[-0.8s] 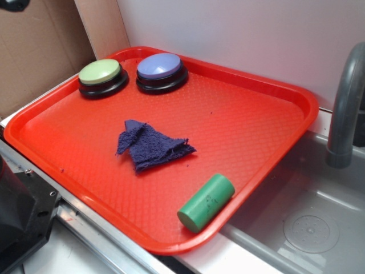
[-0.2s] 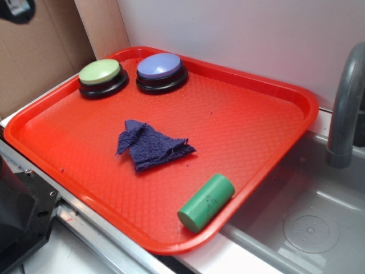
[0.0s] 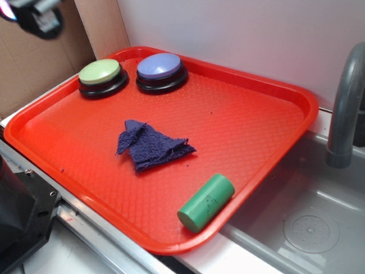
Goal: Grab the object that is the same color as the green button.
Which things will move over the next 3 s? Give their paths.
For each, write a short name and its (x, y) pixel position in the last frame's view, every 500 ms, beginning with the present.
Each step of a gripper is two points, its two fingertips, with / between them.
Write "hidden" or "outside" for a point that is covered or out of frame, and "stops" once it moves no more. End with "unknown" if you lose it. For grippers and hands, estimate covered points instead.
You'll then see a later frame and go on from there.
green cylinder: (206, 203) (206, 203) (206, 203) (204, 203) (201, 203) (194, 201) (185, 197)
robot's right gripper: (24, 23)/(52, 35) (89, 73)/(130, 86) (135, 131)/(180, 144) (174, 175)/(220, 191) (183, 194)/(228, 213) (186, 194)/(221, 209) (181, 192)/(211, 205)

